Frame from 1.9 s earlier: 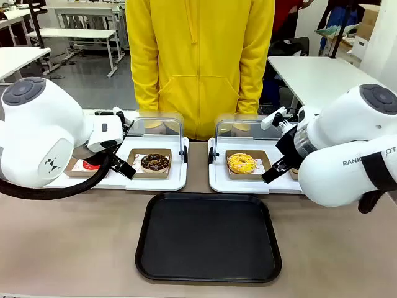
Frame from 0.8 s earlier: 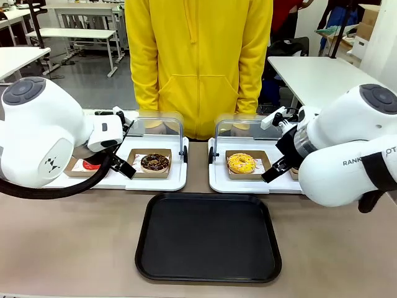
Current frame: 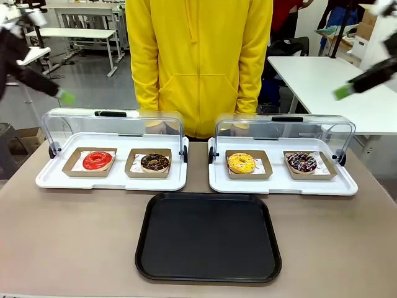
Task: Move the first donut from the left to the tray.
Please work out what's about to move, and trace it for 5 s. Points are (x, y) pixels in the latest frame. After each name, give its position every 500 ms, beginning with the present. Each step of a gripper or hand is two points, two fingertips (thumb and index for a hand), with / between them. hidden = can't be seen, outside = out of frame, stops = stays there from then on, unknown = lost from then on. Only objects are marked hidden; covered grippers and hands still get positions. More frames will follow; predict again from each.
robot's left gripper: (72, 104)/(59, 96) (23, 114)/(22, 102) (6, 122)/(5, 108) stops
robot's right gripper: (348, 89)/(333, 98) outside (396, 113)/outside (396, 116)/outside stops

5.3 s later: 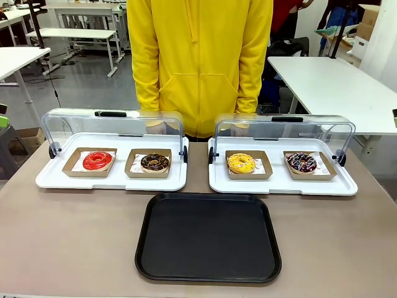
hand on the left: (164, 134)/(158, 141) (165, 134)/(158, 141) (165, 134)/(159, 140) (165, 133)/(159, 140) (165, 133)/(158, 140) (133, 111)/(126, 122) (75, 96)/(71, 114) (77, 97)/(72, 115) (78, 97)/(73, 114) stops
hand on the right: (231, 135)/(237, 142) (232, 135)/(237, 142) (232, 135)/(238, 142) (233, 135)/(238, 142) (233, 135)/(238, 142) (233, 135)/(238, 142) (231, 135)/(237, 142) (225, 135)/(231, 142) (218, 133)/(223, 141) (219, 133)/(224, 140) (226, 135)/(231, 142)
robot's left gripper: (5, 124)/(4, 110) (5, 124)/(4, 110) (5, 124)/(4, 110) (5, 124)/(4, 110) (5, 124)/(4, 110) (5, 124)/(4, 110) (5, 124)/(4, 110) (5, 124)/(4, 110) (5, 124)/(4, 110) (5, 124)/(4, 110) (14, 120)/(13, 100)

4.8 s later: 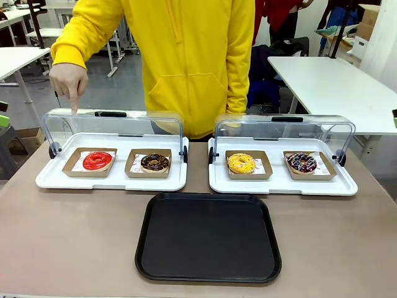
hand on the right: (222, 134)/(228, 142) (231, 135)/(236, 142) stops
robot's left gripper: (7, 122)/(6, 107) (27, 129)/(31, 105) (40, 152)/(52, 130) (54, 163)/(66, 141) (63, 176)/(75, 155) (64, 175)/(75, 154) (65, 178)/(75, 158) (69, 178)/(79, 158) (71, 178)/(79, 163) (73, 174)/(76, 169) (74, 173)/(74, 173)

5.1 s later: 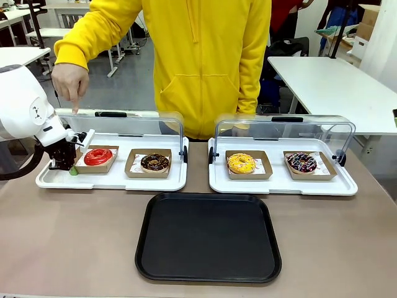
red glazed donut in cardboard box: (94, 159) (94, 159) (99, 152) (108, 146) (129, 157) (146, 160) (157, 167) (189, 188) (206, 208) (210, 225) (210, 227)
hand on the left: (81, 96)/(75, 114) (142, 126)/(136, 136) (162, 133)/(155, 141) (164, 133)/(158, 141) stops
robot's left gripper: (74, 173)/(74, 173) (74, 173)/(74, 172) (75, 163)/(75, 163) (86, 159)/(86, 158) (106, 172)/(106, 172) (122, 176)/(123, 175) (126, 178)/(126, 178) (171, 207)/(171, 206) (185, 231)/(186, 231) (187, 248)/(187, 247) (186, 254)/(186, 253)

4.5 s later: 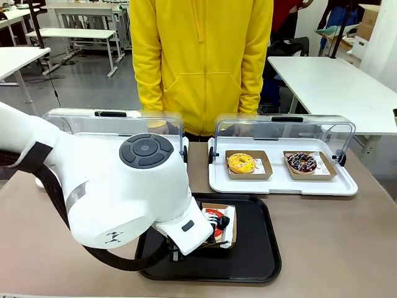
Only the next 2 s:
robot's left gripper: (187, 248)/(187, 247) (186, 254)/(186, 253) (183, 267)/(187, 237) (180, 258)/(183, 227) (181, 256)/(186, 218)

